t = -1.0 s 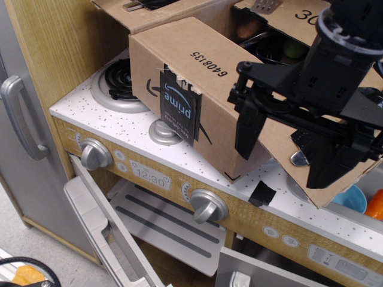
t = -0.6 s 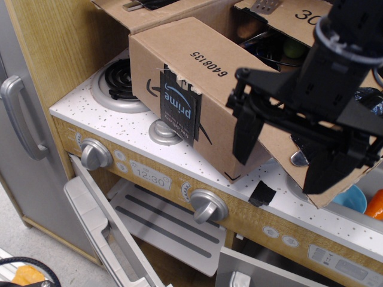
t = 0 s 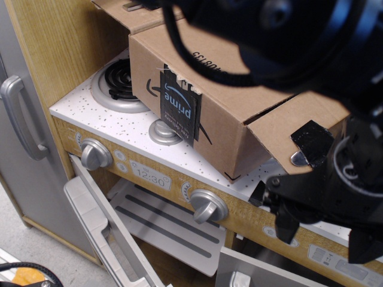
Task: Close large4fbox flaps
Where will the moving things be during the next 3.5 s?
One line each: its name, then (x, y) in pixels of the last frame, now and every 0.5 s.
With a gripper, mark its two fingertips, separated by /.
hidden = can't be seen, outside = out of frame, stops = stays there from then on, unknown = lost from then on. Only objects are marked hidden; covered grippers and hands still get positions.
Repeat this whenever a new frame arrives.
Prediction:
long cardboard box flap: (344, 124) (344, 124) (344, 124) (348, 106) (347, 81) (335, 61) (314, 48) (303, 52)
black robot gripper: (285, 242)/(358, 262) (297, 252)/(363, 269) (278, 215)/(340, 233) (278, 183)/(337, 207) (268, 118)/(325, 151) (242, 67)/(291, 105) (211, 40)/(250, 80) (197, 47)/(236, 84)

